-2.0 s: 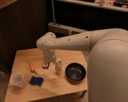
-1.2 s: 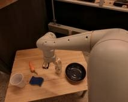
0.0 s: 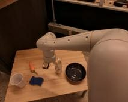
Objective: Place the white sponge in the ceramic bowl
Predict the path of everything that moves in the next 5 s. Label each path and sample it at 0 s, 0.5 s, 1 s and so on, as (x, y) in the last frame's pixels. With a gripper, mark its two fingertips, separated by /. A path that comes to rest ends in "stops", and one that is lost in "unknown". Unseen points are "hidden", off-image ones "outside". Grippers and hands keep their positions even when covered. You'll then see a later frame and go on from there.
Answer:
robot's right gripper: (45, 66)/(58, 65) (42, 69)/(54, 64) (40, 72)/(50, 64) (40, 69)/(49, 61) (38, 74)/(46, 66) (37, 81)/(44, 71) (35, 81)/(41, 71) (36, 81)/(41, 71) (36, 83)/(41, 72) (35, 84)/(41, 74) (35, 84)/(40, 74)

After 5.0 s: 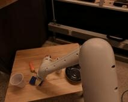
blue sponge: (37, 81) (37, 81) (37, 81) (36, 81) (37, 81) (34, 80) (36, 77) (49, 74) (64, 67) (72, 65) (74, 66)
robot's right gripper: (35, 84)/(40, 74) (35, 85)/(40, 74) (35, 85)/(40, 75) (36, 83)/(39, 78) (38, 80)/(39, 80) (37, 78)/(37, 77) (39, 75)/(40, 74) (53, 73)/(54, 72) (69, 67)/(70, 67) (76, 65)/(77, 65) (77, 66)/(78, 65)

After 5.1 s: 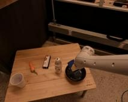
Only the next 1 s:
blue sponge: (74, 66) (74, 69) (74, 70)
robot's right gripper: (77, 66)/(78, 66) (74, 70)/(82, 66) (72, 71)/(83, 65)

